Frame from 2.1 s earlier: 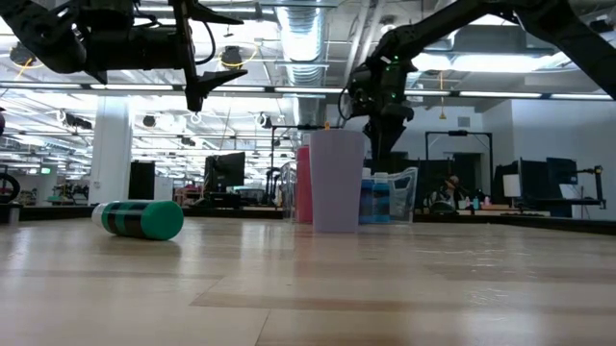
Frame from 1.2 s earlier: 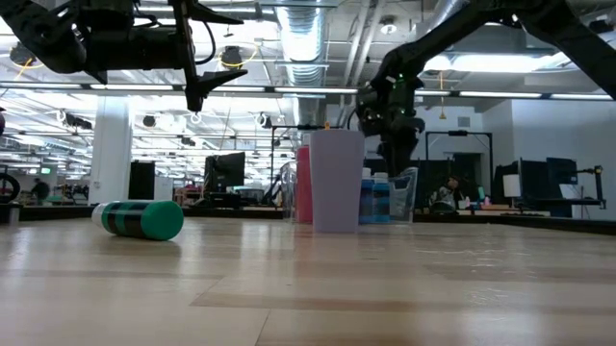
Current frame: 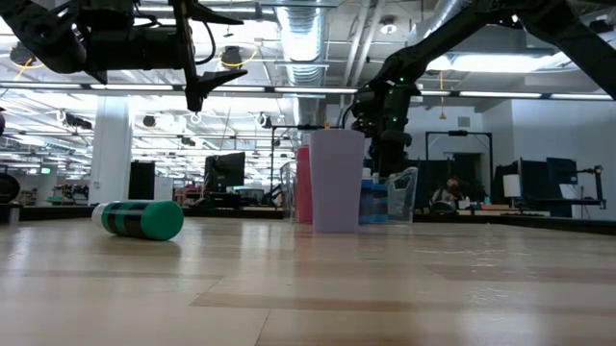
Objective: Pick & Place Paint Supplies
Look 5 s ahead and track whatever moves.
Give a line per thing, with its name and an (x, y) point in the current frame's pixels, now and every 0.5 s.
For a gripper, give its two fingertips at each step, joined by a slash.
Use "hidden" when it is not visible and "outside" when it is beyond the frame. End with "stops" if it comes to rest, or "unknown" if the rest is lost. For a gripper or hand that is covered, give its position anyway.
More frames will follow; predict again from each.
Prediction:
robot's right gripper: (379, 183)/(375, 184) (379, 184)/(376, 185) (373, 183)/(371, 183) (367, 183)/(365, 182) (363, 182)/(360, 181) (362, 182)/(359, 181) (357, 180)/(355, 179) (357, 180)/(354, 179) (357, 181)/(354, 179) (358, 181)/(354, 179) (358, 172)/(354, 169)

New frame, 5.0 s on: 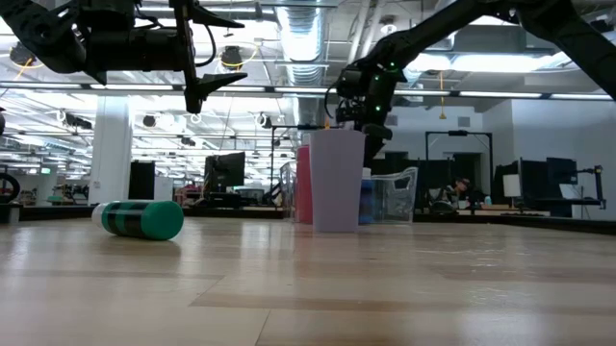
robot's left gripper: (248, 74)/(245, 29) (248, 74)/(245, 29) (248, 71)/(244, 25) (249, 68)/(244, 19) (231, 7)/outside outside (73, 96)/outside (106, 129)/(77, 62) (79, 139)/(45, 77) (83, 138)/(52, 78) (84, 137)/(53, 78)
robot's right gripper: (358, 171)/(354, 168) (355, 146)/(353, 142) (324, 96)/(332, 98) (303, 36)/(307, 50) outside outside outside (142, 72)/(175, 92) (138, 113)/(181, 128) (121, 172)/(168, 184) (131, 193)/(176, 200)

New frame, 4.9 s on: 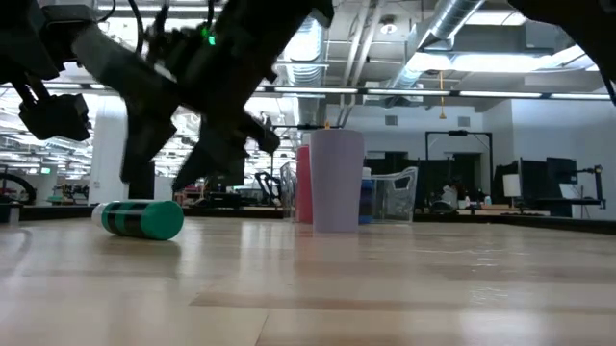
green paint bottle: (141, 219) (141, 219) (141, 219) (143, 219) (145, 218) (141, 218) (145, 217) (159, 217) (137, 165) (156, 75) (175, 0)
robot's left gripper: (84, 137)/(53, 78) (84, 137)/(53, 78) (85, 137)/(55, 79) (85, 137)/(55, 79) (86, 137)/(57, 79) (88, 137)/(60, 80) (89, 137)/(62, 81) (87, 138)/(63, 80) (24, 138)/outside (99, 115)/(86, 51) (144, 8)/outside
robot's right gripper: (131, 179)/(176, 187) (134, 218)/(181, 222) (128, 209)/(174, 216) (137, 213)/(181, 220) (157, 227)/(199, 230) (156, 226)/(194, 225) (150, 223)/(183, 226) (159, 228)/(183, 232) (142, 171)/(166, 183) (158, 78)/(177, 95) outside

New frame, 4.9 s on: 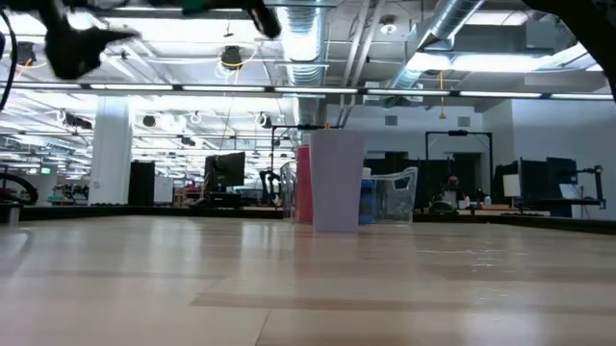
robot's left gripper: (137, 41)/outside outside outside outside outside outside outside outside outside outside outside
robot's right gripper: outside/(185, 16) outside outside outside outside outside outside outside outside outside outside

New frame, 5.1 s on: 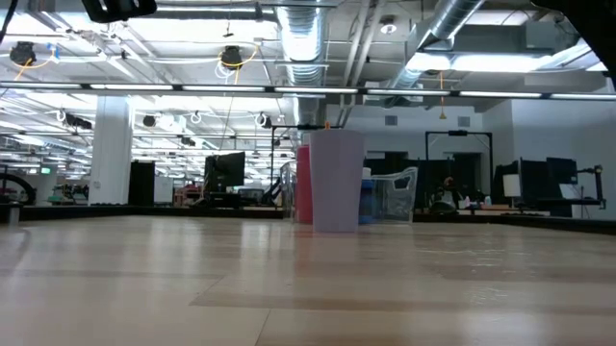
green paint bottle: hidden hidden hidden hidden hidden hidden (294, 27) (341, 71) (377, 95) (378, 97) (382, 116)
robot's left gripper: outside outside outside outside outside outside outside outside (196, 30)/outside (213, 45)/outside (223, 54)/outside
robot's right gripper: outside outside outside outside outside outside (282, 3)/(288, 21) (339, 55)/(346, 63) (371, 84)/(378, 87) (368, 84)/(373, 86) (369, 91)/(372, 94)

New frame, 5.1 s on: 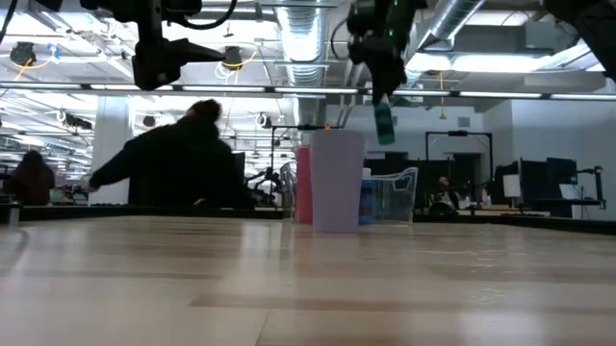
green paint bottle: (383, 120) (390, 148) (378, 165) (372, 177) (373, 181) (373, 185) (378, 196) (375, 197) stops
robot's left gripper: (224, 56)/outside (231, 63)/outside (237, 71)/(245, 9) stops
robot's right gripper: (374, 104)/(377, 107) (380, 131)/(383, 133) (370, 147)/(373, 149) (363, 160)/(367, 162) (369, 173)/(373, 174) (363, 171)/(367, 172) (368, 179)/(372, 179) (366, 178)/(370, 179) (362, 178)/(366, 179) (361, 185)/(365, 185) (365, 190)/(372, 191)

